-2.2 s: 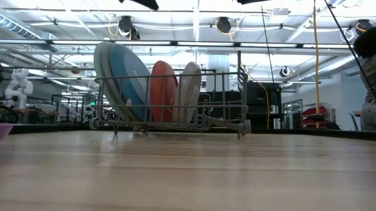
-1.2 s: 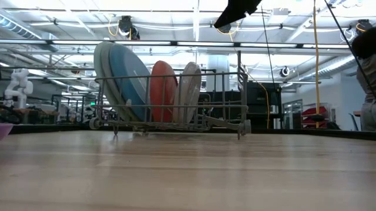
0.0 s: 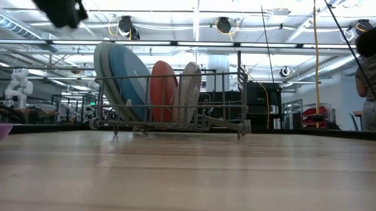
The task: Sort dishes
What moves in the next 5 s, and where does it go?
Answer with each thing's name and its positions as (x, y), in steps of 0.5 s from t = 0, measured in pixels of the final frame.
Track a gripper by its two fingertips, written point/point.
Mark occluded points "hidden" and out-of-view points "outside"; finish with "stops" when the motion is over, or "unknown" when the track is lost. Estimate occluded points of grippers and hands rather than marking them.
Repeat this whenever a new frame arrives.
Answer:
purple plate: (4, 131) (4, 131) (4, 131) (67, 135) (130, 139) (143, 139) stops
gray wire dish rack: (172, 102) (172, 102) (172, 102) (172, 102) (172, 102) (172, 102) (172, 102) (179, 102) (196, 103) (210, 99) (210, 101)
beige plate: (187, 94) (187, 94) (187, 94) (187, 94) (187, 94) (187, 94) (187, 94) (192, 94) (204, 93) (215, 92) (215, 94)
orange plate: (163, 94) (163, 94) (163, 94) (163, 94) (163, 94) (163, 94) (163, 94) (168, 93) (180, 92) (190, 90) (190, 93)
blue plate: (133, 83) (133, 83) (133, 83) (133, 83) (133, 83) (133, 83) (133, 83) (137, 82) (147, 80) (160, 77) (160, 80)
pale green plate: (123, 83) (123, 83) (123, 83) (123, 83) (123, 83) (123, 83) (123, 83) (127, 81) (136, 79) (147, 75) (146, 78)
pale green plate: (116, 82) (116, 82) (116, 82) (116, 82) (116, 82) (116, 82) (116, 82) (119, 81) (127, 77) (137, 74) (136, 77)
robot's left gripper: (72, 31)/(65, 22) outside outside (28, 167)/(15, 169) (170, 116)/(170, 113) (156, 1)/outside outside outside stops
robot's right gripper: outside outside outside outside outside outside/(221, 4) (199, 53)/(199, 53) (206, 82)/(207, 81) (241, 90)/(241, 90) (256, 72)/(255, 72) (245, 56)/(240, 57)

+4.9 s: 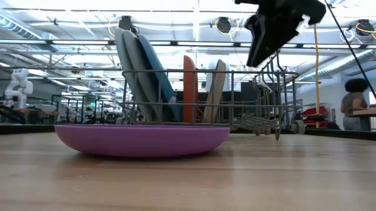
purple plate: (143, 139) (143, 139) (143, 139) (142, 139) hidden hidden hidden (235, 9) (239, 12) (242, 13) (244, 14)
robot's right gripper: (252, 65)/(248, 65) (237, 37)/(224, 40) (231, 106)/(212, 102) (217, 137)/(205, 132) (226, 128)/(226, 128) outside outside outside outside outside outside

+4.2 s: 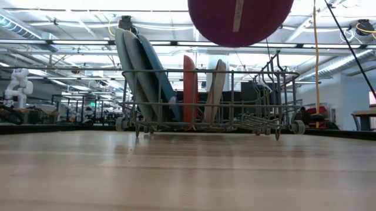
purple plate: (240, 13) (243, 14) (245, 14) (248, 15) (245, 14) (242, 13) (237, 15) (230, 19) (222, 10) (216, 4) hidden
robot's right gripper: outside outside outside outside outside outside outside outside outside outside (235, 50)/(235, 50)

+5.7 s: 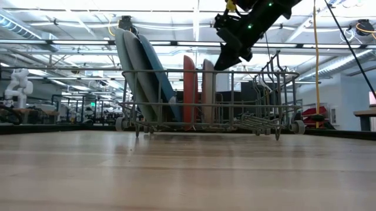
purple plate: hidden hidden hidden (212, 6) (219, 10) (221, 7) (218, 5) (219, 3) (229, 2) hidden hidden
robot's right gripper: (213, 72)/(213, 72) (202, 64)/(202, 64) (209, 44)/(211, 45) (222, 7)/(224, 8) outside outside outside outside outside outside outside

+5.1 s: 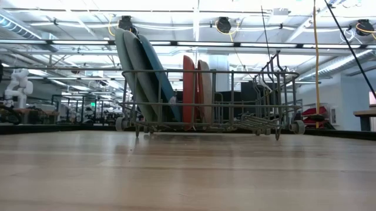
purple plate: hidden (230, 5) (217, 12) hidden hidden hidden hidden hidden hidden (212, 29) (220, 75)
beige plate: (204, 94) (209, 94) (213, 94) (213, 94) (209, 94) (204, 94) (198, 95) (194, 96) stops
orange plate: (189, 93) (189, 93) (189, 93) (189, 93) (189, 93) (189, 93) (184, 94) (180, 94) stops
robot's left gripper: outside outside outside outside outside outside outside outside outside (213, 0)/outside (225, 45)/(225, 45)
robot's right gripper: outside outside outside (236, 0)/(236, 0) (232, 60)/(232, 60) (209, 74)/(209, 74) (198, 81)/(198, 81) (196, 77)/(196, 77) (222, 29)/(222, 29) outside outside

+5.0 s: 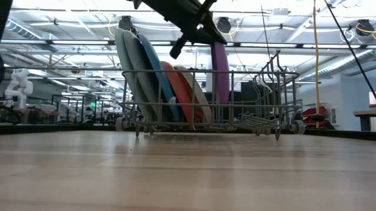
purple plate: (220, 75) (213, 81) (218, 81) (219, 88) (219, 91) (218, 90) (219, 88) (217, 90) stops
robot's left gripper: (225, 45)/(225, 45) (220, 53)/(220, 53) (224, 49)/(224, 48) (225, 60)/(226, 59) (224, 66)/(225, 65) (223, 66)/(229, 60) (224, 63)/(232, 55) (216, 69)/(224, 63) (210, 49)/(218, 41) outside outside

